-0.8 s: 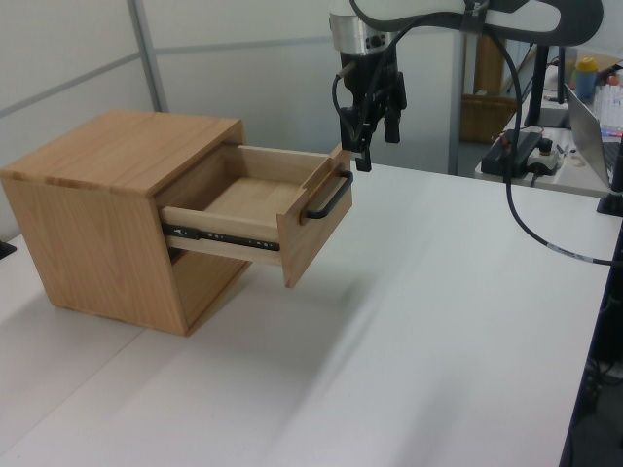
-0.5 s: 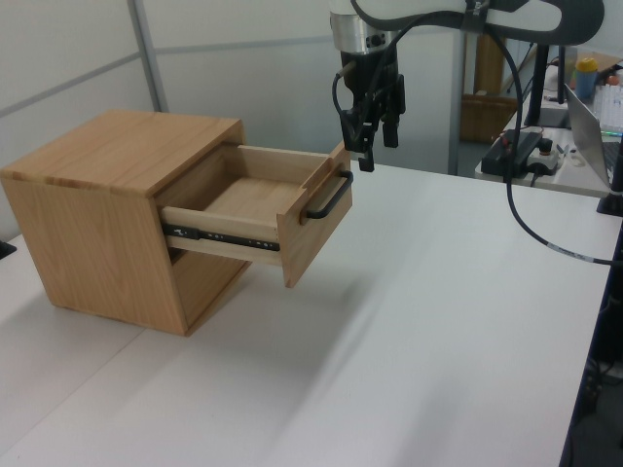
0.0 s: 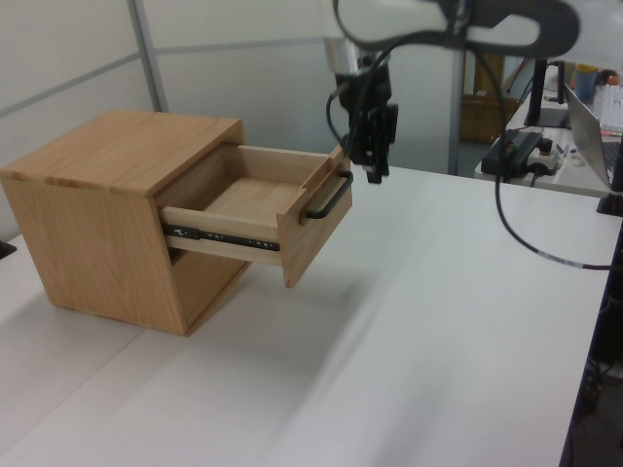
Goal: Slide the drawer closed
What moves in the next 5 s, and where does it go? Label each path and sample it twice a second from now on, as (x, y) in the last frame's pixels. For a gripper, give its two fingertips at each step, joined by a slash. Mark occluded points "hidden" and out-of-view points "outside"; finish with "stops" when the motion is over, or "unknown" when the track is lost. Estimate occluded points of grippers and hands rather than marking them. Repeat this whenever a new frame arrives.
wooden drawer with black handle: (257, 206) (257, 206) (250, 205) (216, 199) (171, 190) (153, 187) stops
gripper: (383, 174)/(375, 182) (363, 211)/(363, 212) (340, 214)/(340, 214) (298, 209)/(298, 209) (238, 201)/(237, 201) (211, 205)/(211, 205) (209, 209)/(208, 209) (258, 194)/(257, 194) (333, 196)/(333, 196) (421, 169)/(421, 169) (438, 164)/(436, 169)

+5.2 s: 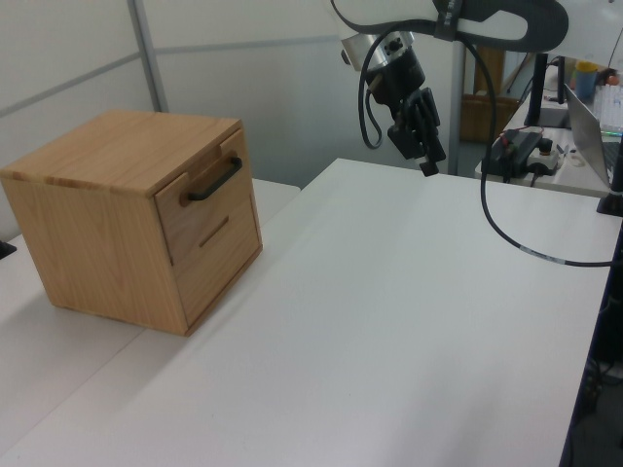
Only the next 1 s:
gripper: (439, 161)/(432, 174) (411, 143)/(392, 172) (379, 142)/(354, 169)

